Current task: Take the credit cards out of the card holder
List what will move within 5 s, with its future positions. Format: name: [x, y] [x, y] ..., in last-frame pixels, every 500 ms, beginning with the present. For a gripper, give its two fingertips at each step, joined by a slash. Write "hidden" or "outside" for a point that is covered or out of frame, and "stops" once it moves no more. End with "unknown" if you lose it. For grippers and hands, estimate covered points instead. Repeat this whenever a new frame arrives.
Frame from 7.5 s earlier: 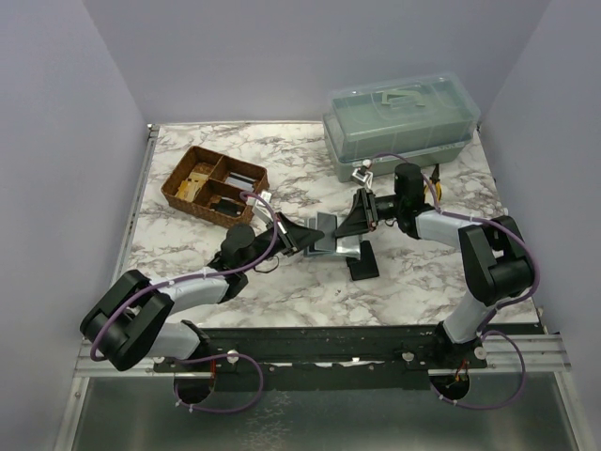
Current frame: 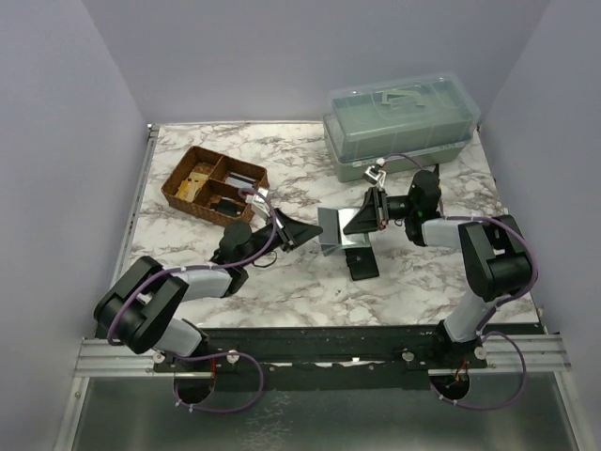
green card holder: [343, 230] [345, 239] [347, 239] [348, 236] [347, 235] [348, 241] [345, 248] [339, 253] stops
robot's left gripper: [322, 228]/[322, 228] [328, 233]/[328, 233] [335, 234]/[335, 234] [339, 233]/[339, 233] [332, 234]/[332, 234] [329, 241]/[329, 241] [324, 248]/[324, 248] [320, 253]/[320, 253] [321, 252]/[321, 252] [323, 247]/[323, 247] [326, 244]/[326, 244]
robot's right gripper: [345, 229]/[344, 230] [344, 229]/[343, 232] [346, 228]/[344, 232] [349, 224]/[349, 224] [350, 227]/[350, 227] [347, 233]/[347, 233] [346, 239]/[346, 239] [344, 237]/[345, 240] [336, 238]/[341, 242] stops

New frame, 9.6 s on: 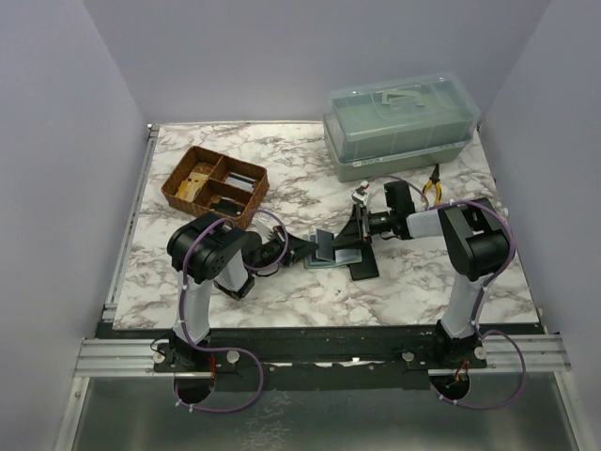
green card holder: [332, 251] [332, 251] [332, 251] [333, 249] [335, 247] [339, 244] [343, 239] [343, 237] stops
robot's left gripper: [318, 245]/[318, 245] [320, 242]/[323, 238] [324, 236]/[324, 236] [321, 234]/[321, 234] [327, 231]/[327, 231] [332, 226]/[332, 226] [335, 224]/[335, 223] [334, 225]/[334, 225] [324, 226]/[324, 226] stops
robot's right gripper: [333, 243]/[335, 247] [333, 242]/[336, 246] [336, 240]/[340, 244] [335, 239]/[339, 244] [337, 239]/[337, 243] [339, 236]/[340, 237] [342, 233]/[342, 233] [344, 232]/[344, 232] [348, 229]/[348, 229] [346, 231]/[346, 231] [343, 234]/[343, 235]

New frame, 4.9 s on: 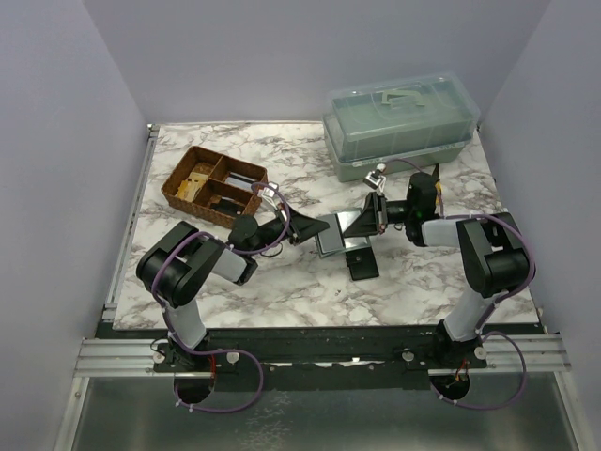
green card holder: [343, 233] [343, 234] [344, 235] [343, 239] [344, 239] [342, 237] [337, 232] [328, 219] [327, 223] [329, 230] [326, 241]
robot's left gripper: [328, 223]/[328, 223] [328, 223]/[328, 223] [333, 223]/[333, 223] [337, 224]/[337, 224] [337, 225]/[337, 225] [328, 228]/[328, 228] [323, 231]/[323, 231] [310, 221]/[310, 221] [317, 231]/[317, 231] [327, 229]/[327, 229] [308, 229]/[308, 229]
robot's right gripper: [344, 233]/[343, 234] [343, 234]/[342, 235] [343, 236]/[342, 237] [343, 238]/[342, 239] [344, 238]/[344, 238] [343, 235]/[343, 235] [341, 235]/[341, 235] [345, 231]/[345, 231] [350, 236]/[349, 237] [343, 218]/[340, 211] [340, 235]/[336, 228]

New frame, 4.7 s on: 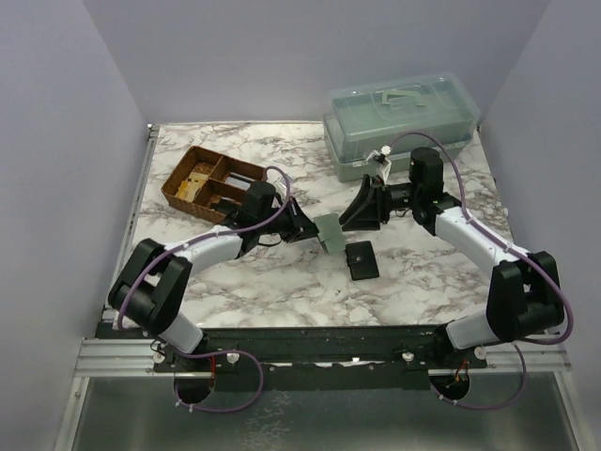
green card holder: [331, 233] [324, 247] [319, 261] [327, 270] [327, 272] stops
robot's left gripper: [322, 232]/[322, 232] [301, 232]/[301, 232] [317, 253]/[317, 253] [322, 263]/[322, 263] [315, 266]/[315, 266] [313, 262]/[313, 262] [311, 264]/[311, 264] stops
robot's right gripper: [342, 227]/[339, 220] [340, 235]/[336, 228] [341, 236]/[337, 229] [333, 251]/[334, 250] [323, 254]/[327, 254] [323, 258]/[327, 258] [322, 259]/[327, 259] [322, 259]/[324, 260] stops

